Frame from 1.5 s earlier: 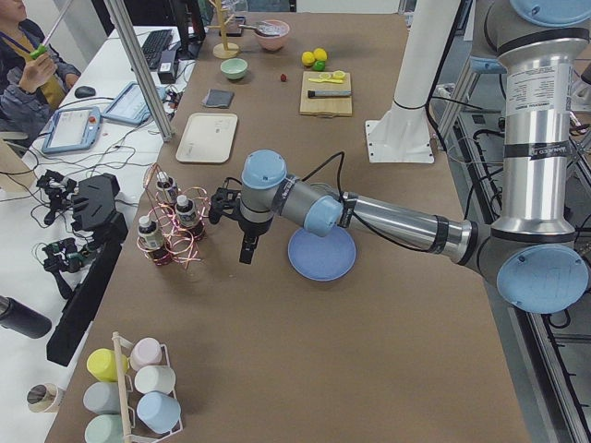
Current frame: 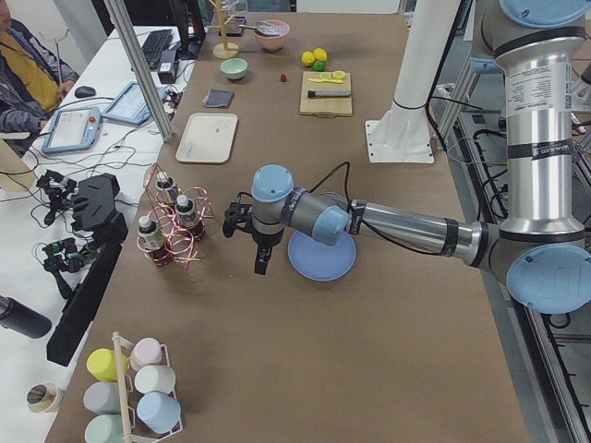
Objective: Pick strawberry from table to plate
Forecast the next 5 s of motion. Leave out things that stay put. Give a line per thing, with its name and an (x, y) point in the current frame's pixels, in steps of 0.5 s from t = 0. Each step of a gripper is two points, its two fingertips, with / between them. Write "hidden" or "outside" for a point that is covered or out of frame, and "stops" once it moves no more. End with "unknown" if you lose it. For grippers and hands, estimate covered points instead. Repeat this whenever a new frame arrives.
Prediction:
left gripper: (260, 274)/(262, 269) (261, 275)/(264, 270) (263, 276)/(266, 271) (268, 275)/(270, 270) (274, 279)/(276, 274) (282, 286)/(284, 282) (289, 293)/(291, 288) (295, 294)/(297, 290) (301, 294)/(304, 290) (304, 289)/(307, 285) (308, 284)/(311, 280)

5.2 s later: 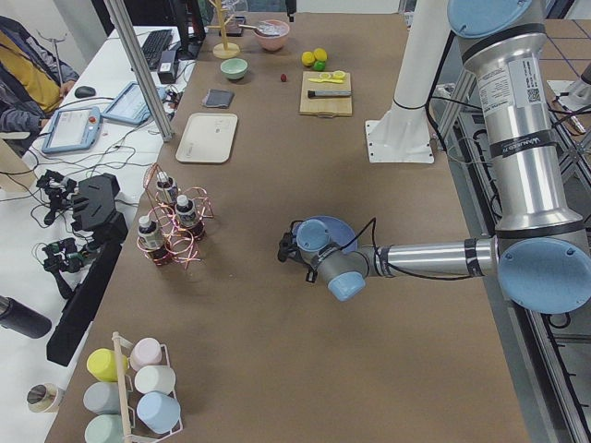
blue plate: (325, 242) (311, 208) (297, 174) (291, 153) (293, 145) stops
small red strawberry: (284, 78) (284, 78) (284, 78) (284, 78) (284, 78) (283, 78) (281, 79) (284, 93) (291, 121) (294, 135) (293, 138)
left gripper: (309, 282)/(312, 278) (298, 241)/(301, 236) (287, 199)/(289, 195) (283, 173)/(285, 169) (287, 165)/(289, 161) (290, 161)/(292, 157) (292, 161)/(293, 156) (282, 174)/(284, 170) (269, 194)/(270, 190) (257, 208)/(259, 204) (247, 217)/(249, 213)
right gripper: (292, 22)/(291, 19) (287, 42)/(287, 39) (283, 63)/(283, 59) (281, 75)/(281, 71) (283, 78)/(283, 75) (283, 81)/(283, 77) (281, 82)/(281, 78) (284, 95)/(284, 92) (291, 123)/(291, 120) (291, 118)/(291, 114) (285, 89)/(285, 85)

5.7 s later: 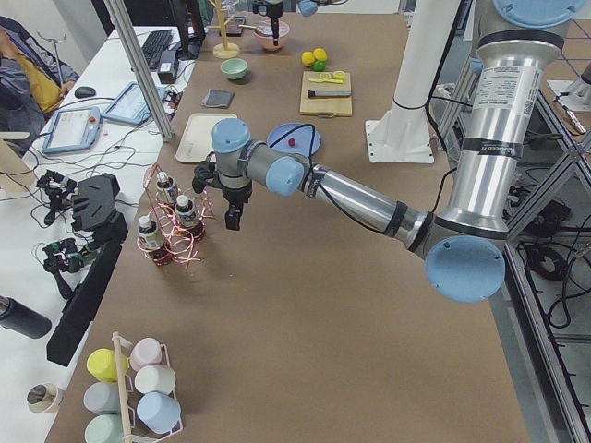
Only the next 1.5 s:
left gripper: (232, 230)/(235, 226) (231, 244)/(235, 240) (231, 258)/(235, 254) (231, 269)/(235, 265)

